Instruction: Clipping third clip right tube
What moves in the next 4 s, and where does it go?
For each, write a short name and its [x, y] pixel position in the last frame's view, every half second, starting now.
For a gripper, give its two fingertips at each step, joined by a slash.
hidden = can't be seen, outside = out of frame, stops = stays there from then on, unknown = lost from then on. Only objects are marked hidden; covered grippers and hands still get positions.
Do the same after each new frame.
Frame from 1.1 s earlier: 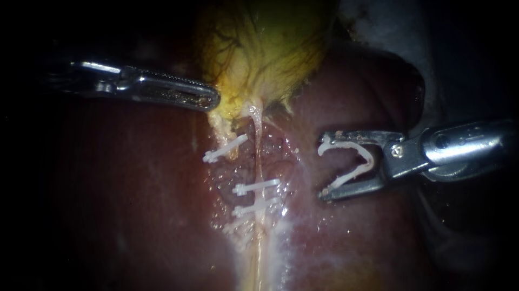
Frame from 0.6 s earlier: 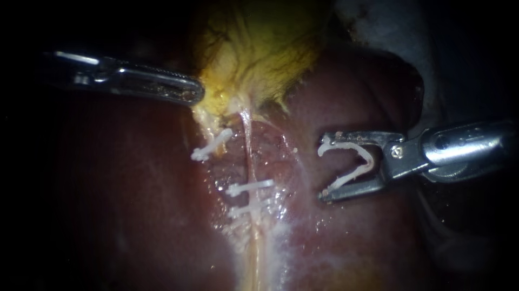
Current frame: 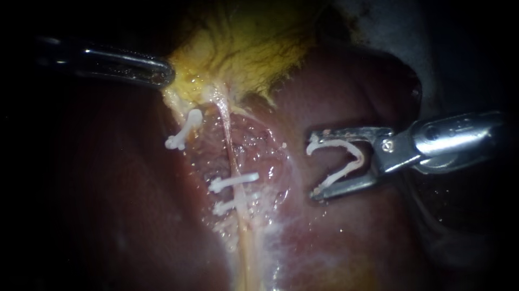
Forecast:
white surgical clip: [336, 165] [311, 176] [284, 150] [267, 147] [250, 147] [233, 147] [229, 147] [227, 147] [226, 143]
right gripper: [309, 135]/[312, 199] [283, 153]/[294, 210] [256, 132]/[266, 177] [242, 134]/[249, 172] [224, 135]/[231, 168] [205, 136]/[212, 165] [200, 138]/[208, 164] [197, 144]/[203, 161] [194, 145]/[198, 155]

